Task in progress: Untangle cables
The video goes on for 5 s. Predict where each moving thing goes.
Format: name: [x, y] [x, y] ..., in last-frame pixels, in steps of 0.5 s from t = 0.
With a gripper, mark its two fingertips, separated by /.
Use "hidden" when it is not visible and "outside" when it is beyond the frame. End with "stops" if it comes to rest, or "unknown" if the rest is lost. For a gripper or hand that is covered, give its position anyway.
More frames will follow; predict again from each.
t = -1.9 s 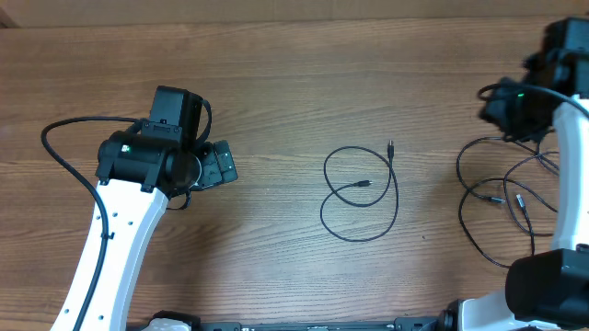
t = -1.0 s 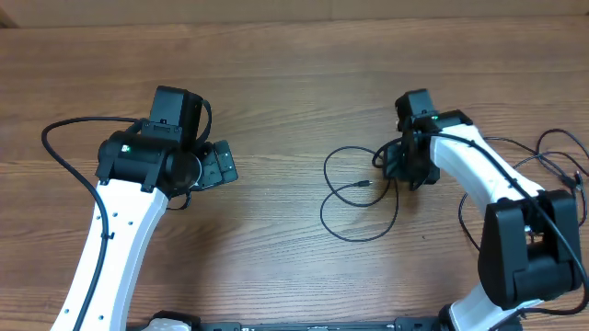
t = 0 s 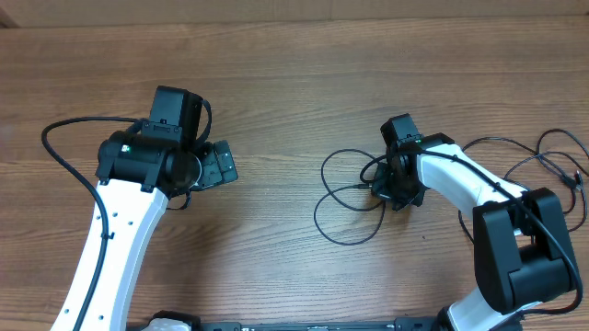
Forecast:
short black USB cable: [355, 195] [374, 178] [386, 174] [388, 176] [388, 176] [388, 176] [388, 176] [389, 176] [394, 177] [401, 179] [406, 182]
robot's right gripper: [387, 199]/[387, 199] [397, 193]/[397, 193] [548, 111]/[548, 111] [516, 133]/[529, 142] [396, 153]/[420, 164] [342, 171]/[374, 167] [332, 181]/[360, 173] [349, 192]/[355, 190] [357, 196]/[357, 196] [400, 147]/[400, 147] [556, 134]/[557, 134]

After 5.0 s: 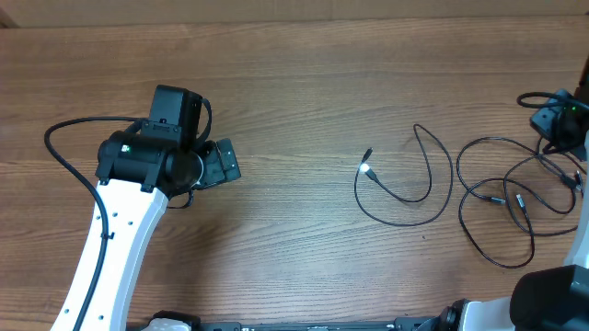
short black USB cable: [406, 182] [406, 182] [416, 179] [455, 166] [520, 129] [526, 151] [521, 152] stops
robot's left gripper: [182, 183]/[231, 166] [199, 169]/[246, 154] [200, 171]/[247, 157] [200, 172]/[247, 157] [200, 172]/[247, 157] [200, 172]/[247, 158] [200, 173]/[247, 159] [199, 160]/[247, 148] [160, 192]/[213, 185] [139, 229]/[196, 216] [118, 249]/[175, 231]
robot's right gripper: [547, 132]/[551, 135] [447, 137]/[479, 150] [413, 165]/[432, 169] [499, 108]/[499, 108] outside outside outside [528, 102]/[574, 129] [427, 112]/[476, 123] [421, 139]/[475, 147] [432, 197]/[485, 202]

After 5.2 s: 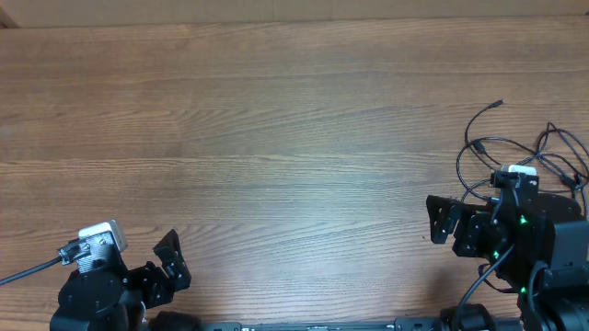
robot's left gripper: [117, 252]/[174, 233] [118, 261]/[175, 243] [119, 262]/[176, 244] [119, 262]/[176, 244] [119, 262]/[176, 244] [119, 262]/[176, 244] [119, 262]/[176, 244] [119, 262]/[176, 244] [114, 245]/[170, 225] [145, 207]/[194, 200] [150, 188]/[201, 187]
robot's right gripper: [431, 201]/[484, 205] [431, 201]/[484, 205] [441, 177]/[496, 179] [447, 169]/[501, 166] [438, 176]/[491, 174] [426, 185]/[476, 183] stops

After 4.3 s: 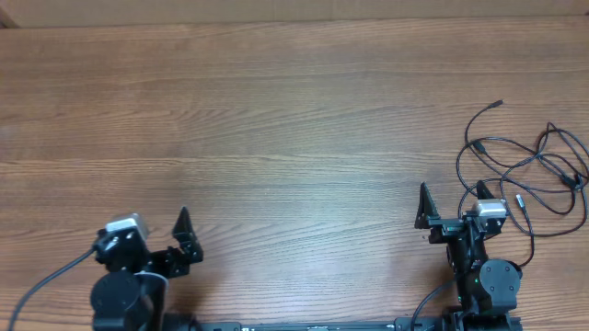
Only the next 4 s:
robot's left gripper: [131, 223]/[183, 210] [149, 189]/[199, 186] [155, 194]/[205, 194] stops

